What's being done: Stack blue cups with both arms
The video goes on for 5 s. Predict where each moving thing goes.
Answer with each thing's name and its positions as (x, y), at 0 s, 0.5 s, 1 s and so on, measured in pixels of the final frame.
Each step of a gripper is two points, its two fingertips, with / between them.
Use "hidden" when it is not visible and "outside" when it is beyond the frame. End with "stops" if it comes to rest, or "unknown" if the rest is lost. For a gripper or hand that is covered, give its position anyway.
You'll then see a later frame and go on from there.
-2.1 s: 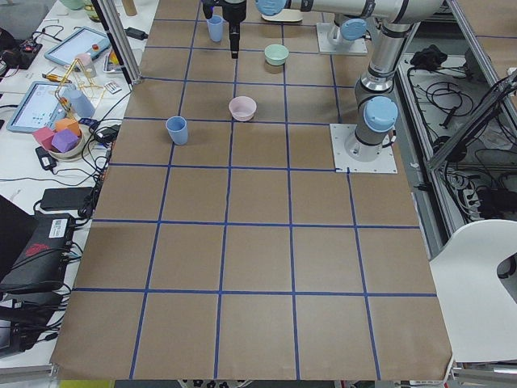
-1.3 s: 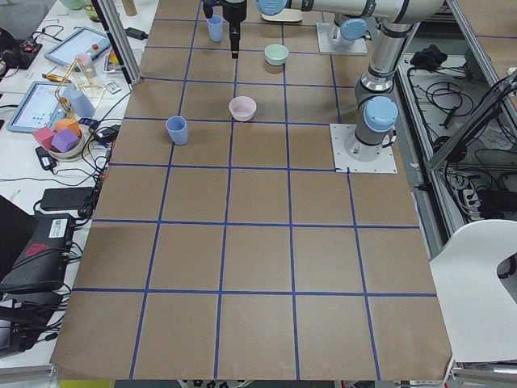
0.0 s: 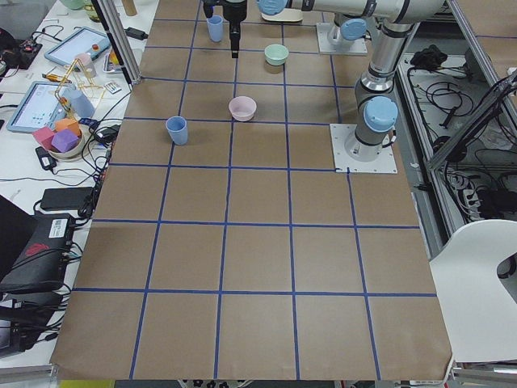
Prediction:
blue cup: (177, 130) (177, 130) (177, 130) (177, 130) (177, 130) (177, 130) (177, 128) (178, 124) (182, 114) (203, 84) (224, 72)
robot's left gripper: (235, 59)/(235, 43) (235, 59)/(235, 43) (229, 61)/(229, 45) (197, 80)/(198, 64) (170, 104)/(172, 88) (169, 119)/(173, 104) (177, 123)/(179, 112) (178, 118)/(178, 117) (184, 95)/(185, 94) (208, 63)/(208, 62) (228, 62)/(228, 62)

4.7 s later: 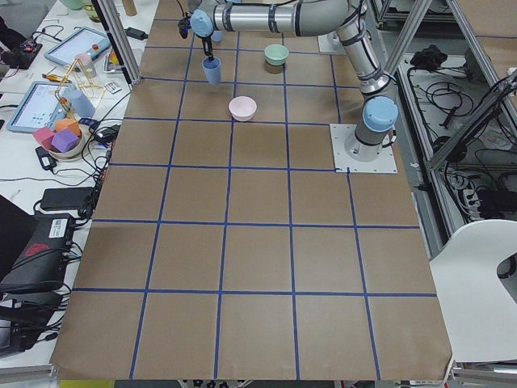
blue cup: (212, 71) (234, 73) (245, 74) (250, 74) stops
blue cup: (215, 28) (215, 28) (215, 28) (215, 28) (216, 28) (217, 28) (219, 24) (221, 22) (229, 28) (243, 40) (254, 50)
robot's left gripper: (216, 59)/(216, 59) (238, 64)/(238, 64) (249, 63)/(249, 63) (250, 65)/(250, 64) (248, 65)/(248, 65) (248, 67)/(248, 63) (249, 65)/(246, 53) (234, 50)/(233, 34) (226, 43)/(227, 27) (229, 56)/(230, 40) (227, 58)/(228, 42)
robot's right gripper: outside outside (212, 7)/outside (218, 19)/(218, 9) (221, 24)/(221, 16) (220, 25)/(220, 22) (218, 20)/(218, 19) (221, 12)/(221, 12) (229, 20)/(229, 20) (247, 36)/(247, 36) (257, 46)/(257, 45)

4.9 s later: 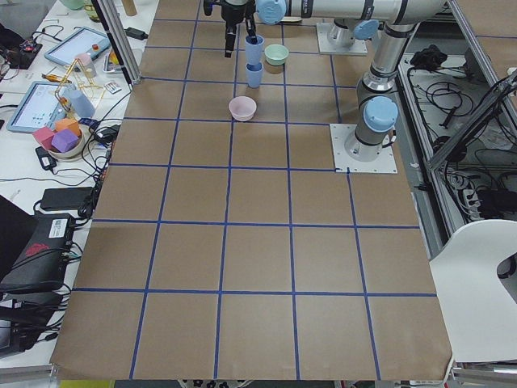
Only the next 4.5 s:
blue cup: (254, 49) (256, 52) (257, 54) (256, 60) (254, 65) stops
robot's right gripper: (256, 45)/(256, 44) (259, 47)/(259, 47) (259, 49)/(259, 48) (255, 52)/(255, 47) (244, 38)/(246, 27) (240, 14)/(241, 3) outside outside stops

